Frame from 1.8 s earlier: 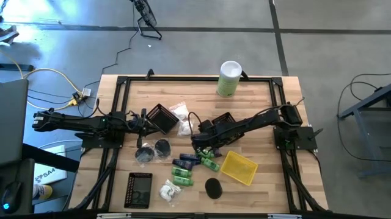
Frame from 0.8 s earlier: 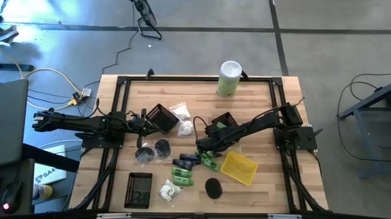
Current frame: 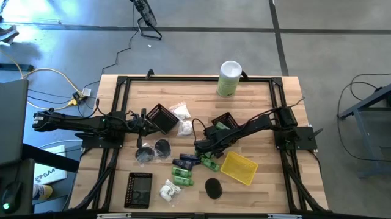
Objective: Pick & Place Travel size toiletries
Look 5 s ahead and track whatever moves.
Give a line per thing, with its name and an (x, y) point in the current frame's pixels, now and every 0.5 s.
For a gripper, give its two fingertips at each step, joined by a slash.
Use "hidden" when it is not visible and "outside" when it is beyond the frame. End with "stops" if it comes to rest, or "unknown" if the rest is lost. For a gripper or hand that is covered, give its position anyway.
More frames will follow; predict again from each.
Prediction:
dark blue toiletry tube: (213, 150) (213, 150) (212, 148) (212, 147) (215, 148) (225, 152) (236, 162) (239, 165) (240, 167) (240, 169) (239, 171)
robot's right gripper: (207, 144)/(214, 142) (208, 144)/(213, 142) (208, 144)/(212, 142) (207, 143)/(211, 141) (206, 139)/(210, 136) (216, 149)/(220, 145) (227, 161)/(230, 156) (231, 164)/(234, 159) (234, 164)/(237, 160) (233, 166)/(235, 162) (233, 168)/(236, 163)

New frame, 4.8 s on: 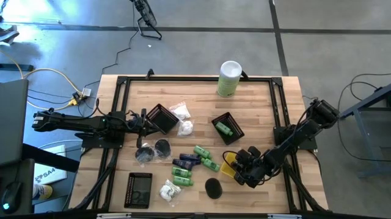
robot's right gripper: (233, 168)/(236, 163) (234, 168)/(236, 163) (234, 160)/(235, 157) (227, 138)/(228, 136) (220, 114)/(222, 111) (209, 113)/(211, 111) (204, 109)/(205, 107) (206, 104)/(206, 101) (206, 108)/(207, 105) (210, 109)/(211, 107) (209, 115)/(210, 113)

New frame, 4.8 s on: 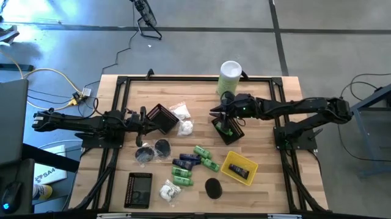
robot's left gripper: (161, 128)/(161, 128) (161, 128)/(161, 128) (161, 128)/(161, 128) (161, 130)/(161, 130) (161, 130)/(161, 130) (161, 130)/(161, 130) (161, 130)/(161, 130) (160, 128)/(160, 128) (163, 128)/(163, 128) (163, 138)/(163, 138) (163, 138)/(163, 138)
robot's right gripper: (209, 113)/(210, 111) (209, 119)/(209, 116) (207, 125)/(208, 122) (208, 130)/(208, 127) (219, 124)/(220, 122) (237, 118)/(237, 115) (247, 116)/(247, 114) (241, 119)/(242, 117) (241, 118)/(242, 116) (241, 118)/(242, 115) (242, 112)/(243, 110)

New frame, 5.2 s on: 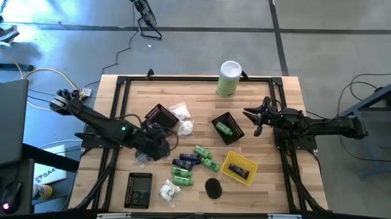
robot's left gripper: (166, 139)/(166, 139) (166, 148)/(166, 148) (165, 152)/(165, 152) (163, 151)/(166, 158) (163, 151)/(167, 161) (163, 150)/(167, 160) (161, 150)/(164, 160) (161, 153)/(163, 157) (161, 155)/(163, 158) stops
robot's right gripper: (243, 112)/(244, 109) (245, 109)/(246, 106) (245, 107)/(246, 104) stops

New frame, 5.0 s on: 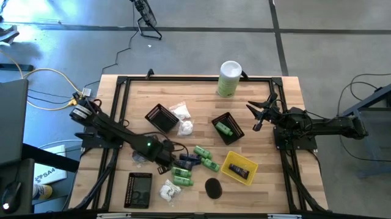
black round item in clear bag: (162, 147) (162, 144) (162, 141) (164, 137) (163, 125) (163, 118) (162, 111) (162, 115) (162, 119) hidden hidden
robot's left gripper: (163, 156)/(163, 156) (164, 155)/(164, 155) (161, 159)/(161, 159) (164, 150)/(164, 150) (165, 130)/(165, 130) (165, 118)/(165, 118) (164, 112)/(164, 112) (165, 117)/(165, 117) (164, 120)/(164, 120) stops

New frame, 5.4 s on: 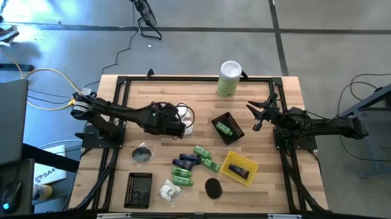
robot's left gripper: (170, 112)/(172, 115) (179, 115)/(181, 117) (183, 131)/(185, 134) (184, 137)/(186, 139) (187, 136)/(187, 137) (187, 139)/(187, 139) (188, 132)/(188, 133) (188, 136)/(188, 136) (194, 136)/(194, 136) (194, 140)/(194, 140) (192, 135)/(195, 138)

